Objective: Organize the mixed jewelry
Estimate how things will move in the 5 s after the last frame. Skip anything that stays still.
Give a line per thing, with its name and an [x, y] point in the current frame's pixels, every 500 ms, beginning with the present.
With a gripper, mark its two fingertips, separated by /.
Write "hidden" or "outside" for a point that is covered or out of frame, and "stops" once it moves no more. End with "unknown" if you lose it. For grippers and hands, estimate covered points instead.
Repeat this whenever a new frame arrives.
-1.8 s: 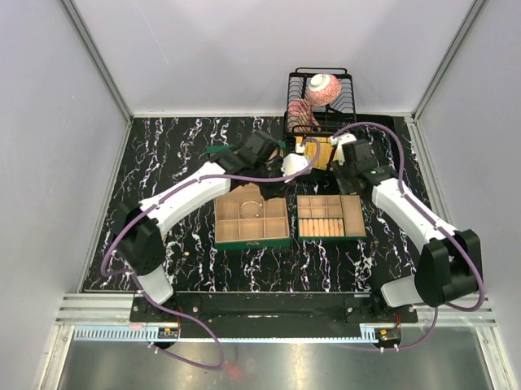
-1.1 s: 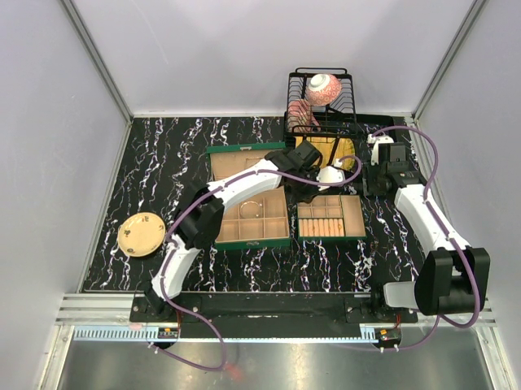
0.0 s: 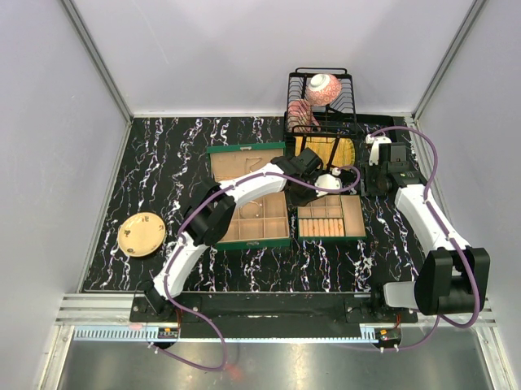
robot's left gripper: [304, 203]/[304, 205] [302, 198]/[304, 207] [303, 185]/[305, 196] [301, 194]/[303, 205] [302, 200]/[303, 211] [283, 188]/[285, 203] [214, 215]/[218, 229] [186, 243]/[188, 256] [184, 239]/[185, 252] [186, 242]/[186, 255] [187, 244]/[187, 257]
robot's right gripper: [364, 189]/[377, 187] [364, 189]/[377, 187] [364, 191]/[376, 189] [363, 192]/[376, 190] [363, 192]/[376, 190] [361, 192]/[374, 191] [357, 193]/[369, 191] [355, 193]/[366, 191] stops

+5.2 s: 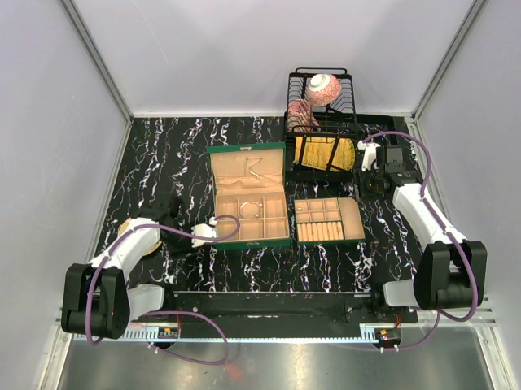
robot's left gripper: [187, 244]/[188, 257] [187, 248]/[188, 258] [188, 252]/[188, 254] [194, 240]/[194, 240] [235, 209]/[235, 209] [292, 200]/[292, 200] [305, 215]/[305, 215] [303, 217]/[303, 217] [302, 216]/[302, 219] [304, 203]/[305, 212] [284, 186]/[288, 200]
robot's right gripper: [354, 196]/[365, 194] [354, 196]/[364, 194] [354, 197]/[364, 195] [354, 197]/[364, 195] [354, 197]/[365, 195] [363, 195]/[373, 193] [370, 194]/[381, 192] [370, 194]/[381, 192] [370, 194]/[381, 193] [366, 199]/[377, 196] [360, 227]/[368, 219]

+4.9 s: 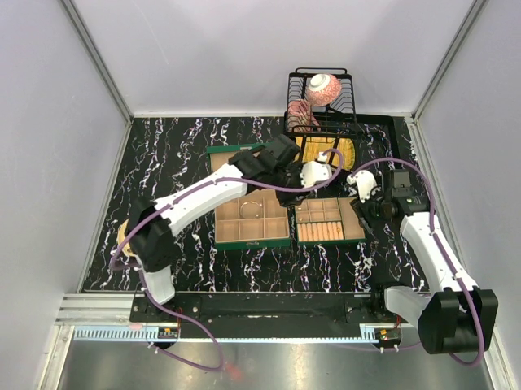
green and beige compartment tray: [329, 220] [329, 220] [329, 220] [329, 220] [335, 227] [335, 226] [321, 210] [285, 209] [263, 208] [256, 210] [251, 212]
small gold earring: [299, 207] [299, 207] [299, 207] [300, 205] [308, 208] [310, 207] [293, 190] [256, 192] [235, 192] [227, 194] [222, 197]
small gold earring: [300, 219] [300, 219] [300, 219] [300, 217] [307, 220] [309, 218] [293, 202] [257, 204] [235, 204] hidden hidden
robot's left gripper: [298, 191]/[300, 202] [244, 159]/[256, 174] [208, 150]/[224, 162] [195, 151]/[213, 162] [189, 152]/[206, 161] [188, 150]/[206, 159] [181, 144]/[200, 151] [156, 142]/[176, 143] [150, 145]/[170, 146] [147, 147]/[167, 149] [147, 149]/[167, 150]
robot's right gripper: [361, 223]/[370, 216] [353, 234]/[359, 222] [349, 248]/[353, 235] [347, 242]/[348, 237] [348, 245]/[348, 245] [354, 253]/[354, 253] [345, 235]/[345, 235] [309, 234]/[309, 234] [283, 229]/[283, 229] [273, 231]/[273, 231] [269, 233]/[269, 233]

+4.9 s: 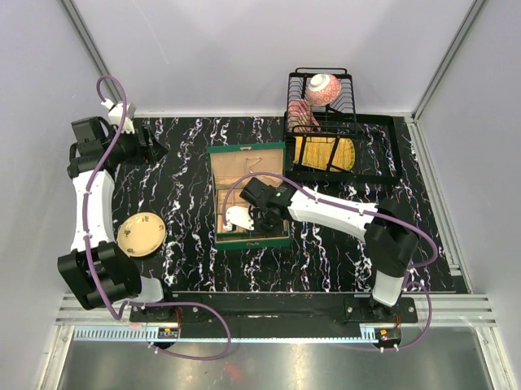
green jewelry box with hinged lid: [250, 197] [250, 197] [250, 197] [250, 197] [250, 197] [250, 197] [250, 197] [250, 197] [250, 199] [250, 207] [251, 215]
robot's left gripper: [147, 149]/[167, 150] [147, 148]/[167, 150] [147, 148]/[167, 150] [148, 149]/[168, 151] [149, 151]/[169, 153] [149, 152]/[169, 154] [151, 154]/[170, 156] [171, 156]/[188, 159] [207, 153]/[223, 162] [216, 162]/[229, 175] [211, 175]/[225, 193]
robot's right gripper: [270, 233]/[270, 233] [269, 235]/[269, 235] [270, 235]/[270, 235] [271, 236]/[271, 236] [271, 236]/[271, 236] [270, 236]/[270, 236] [267, 240]/[266, 231] [269, 224]/[271, 206] [285, 206]/[292, 188] [292, 213]/[298, 196] [297, 206]/[306, 189]

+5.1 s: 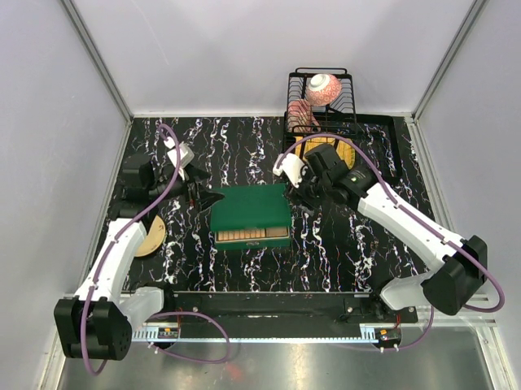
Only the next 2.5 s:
robot's left gripper: [211, 175]/[225, 194] [229, 186]/[243, 205] [238, 201]/[251, 224] [238, 199]/[252, 223] [198, 151]/[223, 168] [141, 118]/[174, 123]
robot's right gripper: [298, 205]/[306, 189] [304, 200]/[313, 184] [311, 196]/[323, 181] [316, 193]/[329, 178] [330, 162]/[356, 148] [366, 104]/[398, 103]

